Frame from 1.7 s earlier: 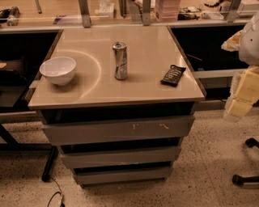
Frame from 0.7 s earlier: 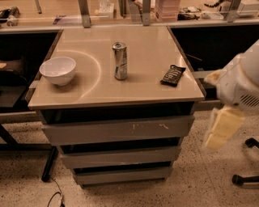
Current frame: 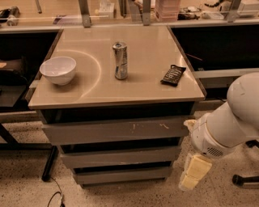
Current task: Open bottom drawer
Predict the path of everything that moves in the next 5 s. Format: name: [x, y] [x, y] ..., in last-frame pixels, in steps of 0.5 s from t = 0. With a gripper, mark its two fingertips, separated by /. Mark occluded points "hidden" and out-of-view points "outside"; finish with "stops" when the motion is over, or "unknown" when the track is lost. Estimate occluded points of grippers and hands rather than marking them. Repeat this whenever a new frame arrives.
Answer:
robot gripper: [184, 123]/[183, 189] [180, 130]/[177, 194] [173, 138]/[168, 199] [166, 148]/[157, 203] [158, 158]/[146, 205] [151, 162]/[138, 205] [145, 164]/[135, 205] [143, 166]/[133, 205] [142, 168]/[132, 205] [143, 170]/[132, 205] [144, 171]/[133, 205]

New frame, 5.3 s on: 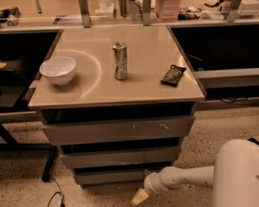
grey drawer: [123, 175] [123, 175] [123, 175] [123, 175] [123, 175] [123, 175] [123, 175] [123, 175] [123, 176] [123, 178] [123, 181]
robot gripper: [145, 170]/[133, 204] [146, 168]/[134, 200] [146, 165]/[134, 196] [146, 164]/[134, 193] [145, 164]/[133, 192] [143, 165]/[132, 193] [140, 165]/[129, 195] [139, 167]/[128, 195] [136, 170]/[127, 193] [133, 174]/[127, 191] [131, 180]/[129, 191]

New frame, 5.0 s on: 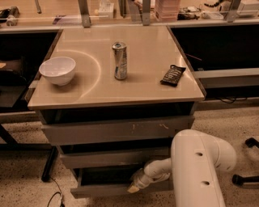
grey drawer: [123, 181] [123, 181] [124, 182] [124, 183] [124, 184] [124, 185] [125, 186] [124, 187] [125, 189] stops
robot gripper: [131, 180]/[129, 191] [131, 181]/[128, 192] [131, 182]/[128, 193] [131, 184]/[129, 195] [131, 186]/[129, 196] [132, 189]/[129, 200] [132, 192]/[130, 203] [132, 194]/[130, 204] [132, 198]/[130, 205] stops

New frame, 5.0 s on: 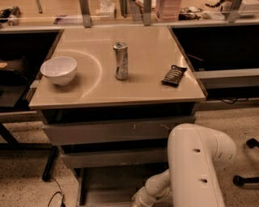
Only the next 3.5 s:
grey drawer: [125, 190] [125, 192] [125, 193] [125, 195] [125, 196] [126, 198] [126, 200] [126, 201]
robot gripper: [133, 199]/[131, 205] [132, 202]/[131, 205] [132, 205]/[131, 205] outside outside outside outside outside

